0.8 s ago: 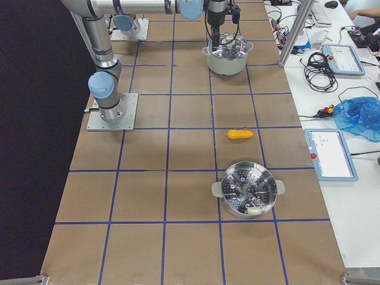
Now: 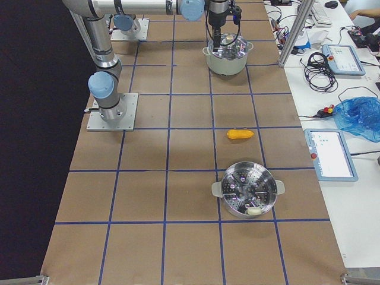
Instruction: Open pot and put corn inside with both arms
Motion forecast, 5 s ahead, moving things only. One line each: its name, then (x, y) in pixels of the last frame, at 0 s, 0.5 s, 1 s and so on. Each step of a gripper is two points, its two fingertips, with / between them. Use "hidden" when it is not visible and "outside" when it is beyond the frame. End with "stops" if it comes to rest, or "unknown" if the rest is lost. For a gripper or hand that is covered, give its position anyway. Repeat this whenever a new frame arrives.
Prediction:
yellow corn cob: (240, 134) (240, 134) (240, 134) (240, 134) (240, 134) (240, 134) (240, 134) (240, 133) (242, 126) (236, 102) (229, 78)
left gripper: outside outside outside outside outside outside (225, 30)/(225, 24) (227, 37)/(227, 32) (229, 43)/(229, 39) (229, 41)/(229, 37) (230, 39)/(230, 36)
right gripper: (216, 52)/(216, 46) (225, 70)/(225, 64) (234, 89)/(235, 82) (246, 117)/(246, 110) (246, 131)/(246, 124) (244, 138)/(244, 131) (241, 140)/(241, 132) (240, 137)/(240, 131) (241, 131)/(241, 125) (234, 107)/(234, 100) (227, 83)/(228, 75)

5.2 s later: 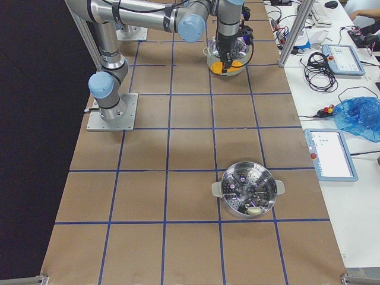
yellow corn cob: (227, 67) (231, 51) (234, 40) (236, 34) (234, 44) (231, 49) (229, 52) stops
glass pot lid: (229, 41) (229, 32) (228, 24) (227, 18) (226, 16) (225, 21) (225, 25) stops
left gripper: (230, 38)/(230, 35) (230, 29)/(230, 26) (229, 21)/(229, 18) (228, 15)/(228, 12) (227, 13)/(227, 10) (226, 18)/(226, 15) (225, 23)/(225, 19) (225, 24)/(225, 20) (224, 17)/(224, 12) outside outside
right gripper: (224, 72)/(225, 65) (229, 56)/(230, 49) (233, 45)/(233, 38) (235, 39)/(235, 33) (233, 48)/(233, 42) (231, 53)/(231, 47) (229, 51)/(229, 46) (226, 48)/(227, 42) (222, 42)/(222, 36) (217, 45)/(217, 38) (213, 47)/(213, 40)

